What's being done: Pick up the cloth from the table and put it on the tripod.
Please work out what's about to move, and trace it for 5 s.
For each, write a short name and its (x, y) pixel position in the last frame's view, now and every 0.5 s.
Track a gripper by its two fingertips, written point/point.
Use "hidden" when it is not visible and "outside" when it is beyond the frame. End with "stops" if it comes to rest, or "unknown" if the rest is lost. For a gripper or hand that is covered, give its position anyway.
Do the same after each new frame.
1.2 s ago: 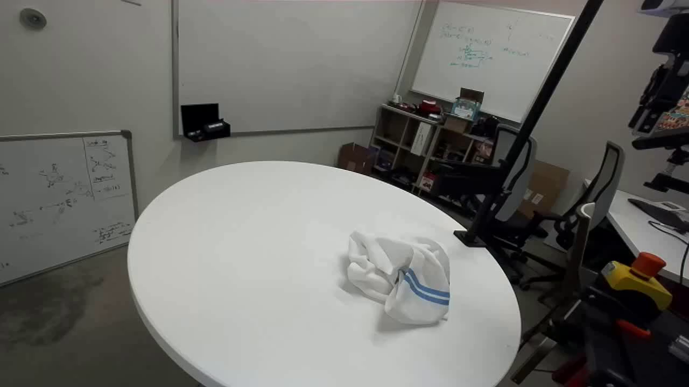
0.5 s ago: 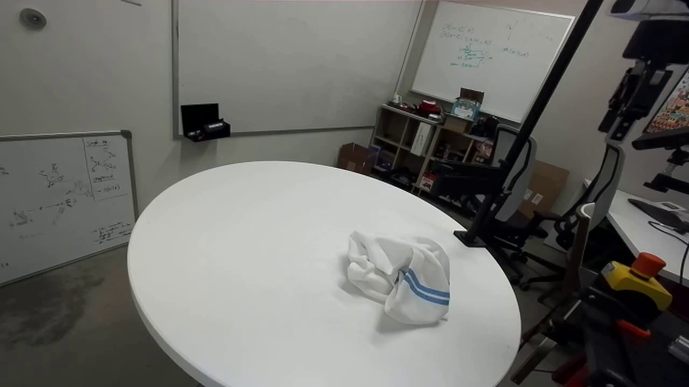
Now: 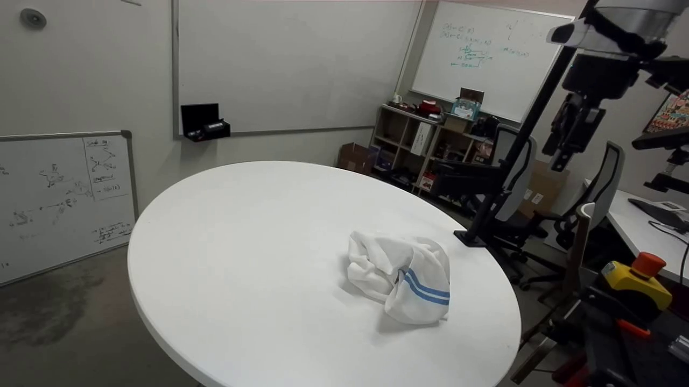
white cloth with blue stripes: (401, 277) (401, 277) (401, 277) (401, 277) (401, 276) (401, 275) (406, 270) (423, 259) (450, 234) (477, 201) (503, 171)
gripper: (546, 154)/(550, 172) (499, 182)/(497, 204) (461, 192)/(451, 217) (430, 214)/(415, 239) (420, 238)/(405, 259) (417, 256)/(412, 262) (418, 250)/(417, 251) (454, 224)/(453, 225) (499, 181)/(499, 181) (532, 105)/(531, 105) (562, 62)/(561, 62)

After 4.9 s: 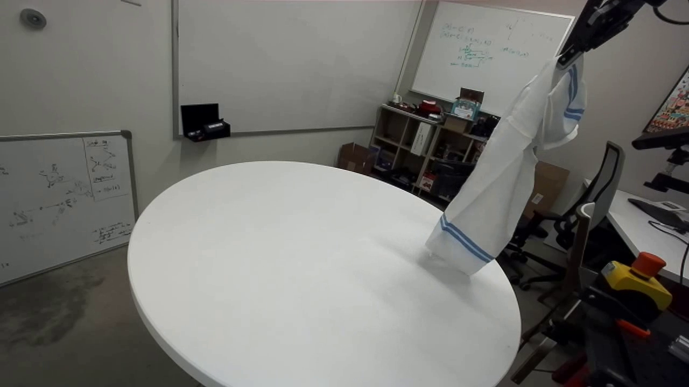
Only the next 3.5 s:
white cloth with blue stripes: (504, 172) (501, 165) (486, 166) (476, 175) (469, 201) (466, 205) (463, 210) (461, 213)
gripper: (560, 65)/(559, 65) (545, 62)/(545, 62) (512, 66)/(511, 66) (490, 74)/(489, 74) (486, 80)/(472, 81) (490, 68)/(461, 71) (487, 64)/(464, 65) (491, 62)/(478, 60)

